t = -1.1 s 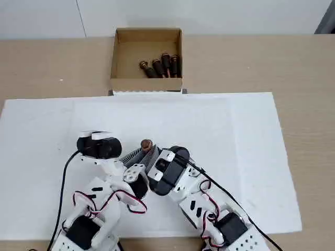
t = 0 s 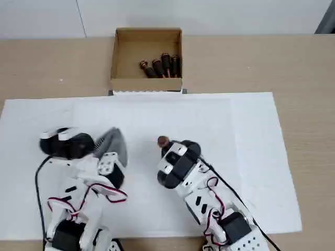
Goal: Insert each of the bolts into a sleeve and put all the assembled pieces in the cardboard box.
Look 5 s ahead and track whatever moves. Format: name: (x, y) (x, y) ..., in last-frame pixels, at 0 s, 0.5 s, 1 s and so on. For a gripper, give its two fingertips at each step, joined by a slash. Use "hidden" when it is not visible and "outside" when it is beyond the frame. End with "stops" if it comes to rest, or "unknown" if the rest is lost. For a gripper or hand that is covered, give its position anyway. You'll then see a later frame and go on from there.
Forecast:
copper bolt in black sleeve: (165, 149) (195, 135) (211, 124) hidden hidden hidden hidden hidden hidden (164, 66) (164, 66)
left gripper: (113, 128)/(118, 130) (106, 138)/(111, 139) (108, 141)/(114, 142) stops
right gripper: (162, 152)/(171, 145) (189, 138)/(201, 133) (204, 123)/(218, 123) (193, 94)/(206, 93) (181, 64)/(194, 62) (171, 50)/(182, 47) (160, 60)/(170, 55) (152, 59)/(169, 54) (152, 48)/(169, 43) (161, 42)/(175, 38) (181, 56)/(193, 53)

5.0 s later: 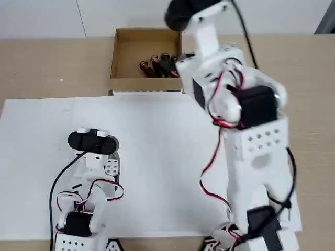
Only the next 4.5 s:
right gripper: (181, 56)/(193, 53) (218, 73)/(230, 73) (216, 115)/(225, 113) (214, 140)/(220, 138) (216, 148)/(222, 147) (217, 151)/(223, 149) stops

